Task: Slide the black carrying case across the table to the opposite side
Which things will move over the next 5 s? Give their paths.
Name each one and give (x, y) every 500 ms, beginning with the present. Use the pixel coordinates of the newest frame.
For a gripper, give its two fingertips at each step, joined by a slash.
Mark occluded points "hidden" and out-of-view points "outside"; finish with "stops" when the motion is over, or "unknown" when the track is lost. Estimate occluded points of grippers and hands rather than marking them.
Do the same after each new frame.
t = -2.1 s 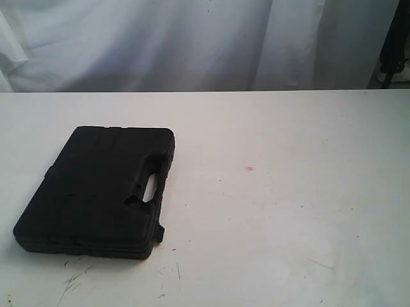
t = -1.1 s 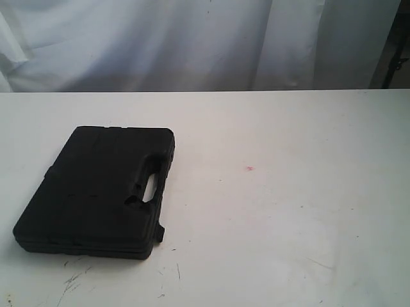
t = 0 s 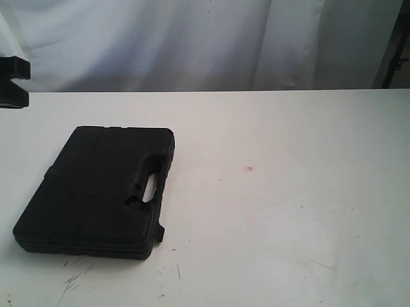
black plastic carrying case: (101, 191) (101, 191) (101, 191) (101, 191) (101, 191) (101, 191) (102, 191) (105, 191) (113, 191) (144, 192) (172, 191)
robot's left gripper: (26, 100)/(26, 100) (103, 113)/(103, 113) (149, 143)/(152, 143) (148, 170)/(171, 170) (160, 175)/(182, 175) (156, 184)/(178, 184) (158, 182)/(180, 182) (160, 187)/(176, 187) (176, 186)/(184, 185) (207, 185)/(214, 184) (232, 184)/(240, 183)

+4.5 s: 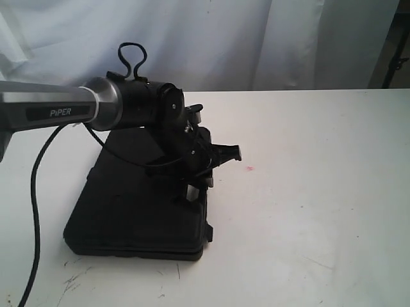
black plastic carrying case: (144, 192) (172, 191) (194, 188) (201, 184) stops
robot's left gripper: (207, 185)/(214, 184) (232, 184)/(240, 183) (255, 182)/(263, 180) (262, 174)/(269, 172) (260, 176)/(273, 172) (258, 175)/(282, 166) (255, 165)/(280, 157) (233, 96)/(233, 96) (203, 91)/(203, 91) (156, 131)/(156, 131) (127, 153)/(127, 153)

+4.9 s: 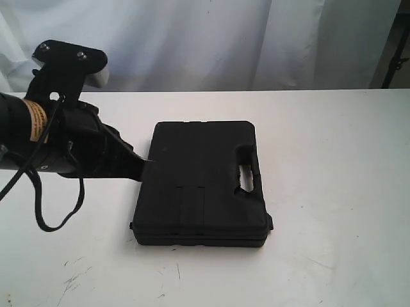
robot's left gripper: (130, 155)/(130, 155) (112, 164)/(112, 164) (61, 182)/(61, 182) outside outside outside outside stops

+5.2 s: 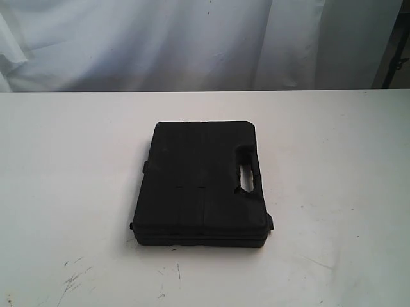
black plastic carrying case: (201, 184) (201, 184) (201, 184) (201, 184) (201, 184) (201, 184) (201, 184) (201, 184) (215, 185) (251, 189) (287, 190)
robot's right gripper: outside outside outside outside (355, 153)/(355, 153) (298, 157)/(298, 157) (252, 151)/(272, 152) (246, 167)/(265, 167) (251, 171)/(260, 171) (294, 177)/(303, 176) (334, 178)/(343, 178)

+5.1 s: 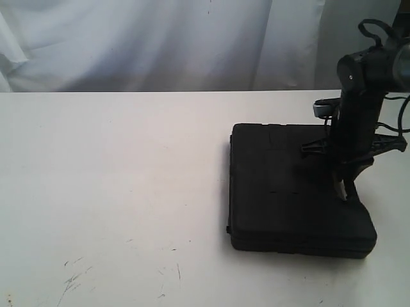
black plastic carrying case: (294, 190) (315, 187) (324, 186) stops
robot's right gripper: (339, 180)/(349, 180) (358, 177)/(368, 176) (366, 177)/(376, 176) (363, 177)/(380, 175) (365, 145)/(394, 144) (378, 82)/(378, 82) outside outside outside outside outside

